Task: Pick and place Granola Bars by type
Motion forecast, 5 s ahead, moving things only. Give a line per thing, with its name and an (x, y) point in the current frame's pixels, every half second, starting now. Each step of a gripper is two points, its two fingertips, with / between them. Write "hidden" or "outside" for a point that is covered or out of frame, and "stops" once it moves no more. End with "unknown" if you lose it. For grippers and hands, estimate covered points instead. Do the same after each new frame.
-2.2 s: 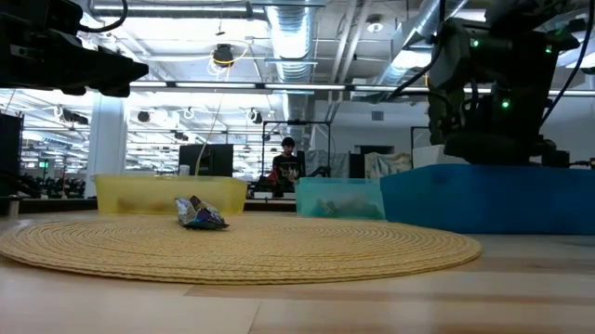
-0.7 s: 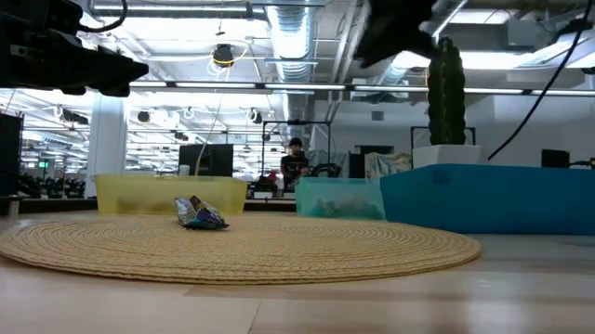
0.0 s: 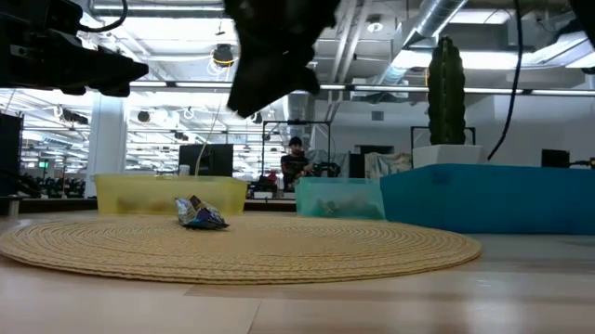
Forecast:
silver and blue wrapped granola bar: (200, 214) (200, 214) (202, 214) (196, 214) (187, 212) (174, 190) (196, 93) (240, 64) (287, 55) (326, 50) (392, 96)
right gripper: (230, 108)/(244, 117) (183, 154)/(205, 160) (184, 196)/(216, 195) (180, 222)/(220, 215) (180, 224)/(207, 214) (173, 199)/(195, 193) (199, 100)/(217, 97) (244, 70)/(259, 67) (291, 61)/(303, 58) (331, 55)/(340, 52) (398, 99)/(406, 96)

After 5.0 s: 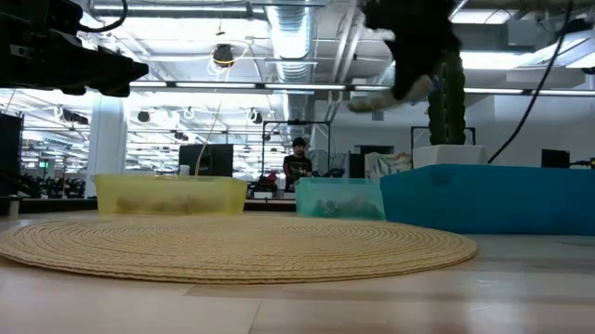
silver and blue wrapped granola bar: (392, 96) (441, 145) hidden hidden hidden hidden hidden hidden hidden hidden hidden
right gripper: (398, 99)/(406, 96) (439, 148)/(447, 145) (439, 186)/(449, 183) (433, 206)/(443, 202) (428, 208)/(438, 204) (432, 205)/(442, 202) (432, 203)/(442, 200) (427, 201)/(438, 198) (423, 199)/(434, 197) (419, 193)/(453, 200) (410, 159)/(434, 171)

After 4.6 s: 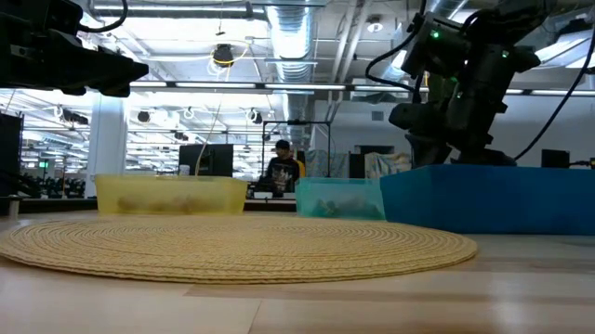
right gripper: (418, 192)/(457, 200) (408, 151)/(429, 163) (420, 83)/(432, 90) (434, 30)/(439, 33) (454, 36)/(457, 41) (464, 44)/(466, 48) (469, 59)/(471, 63) (475, 77)/(476, 81) stops

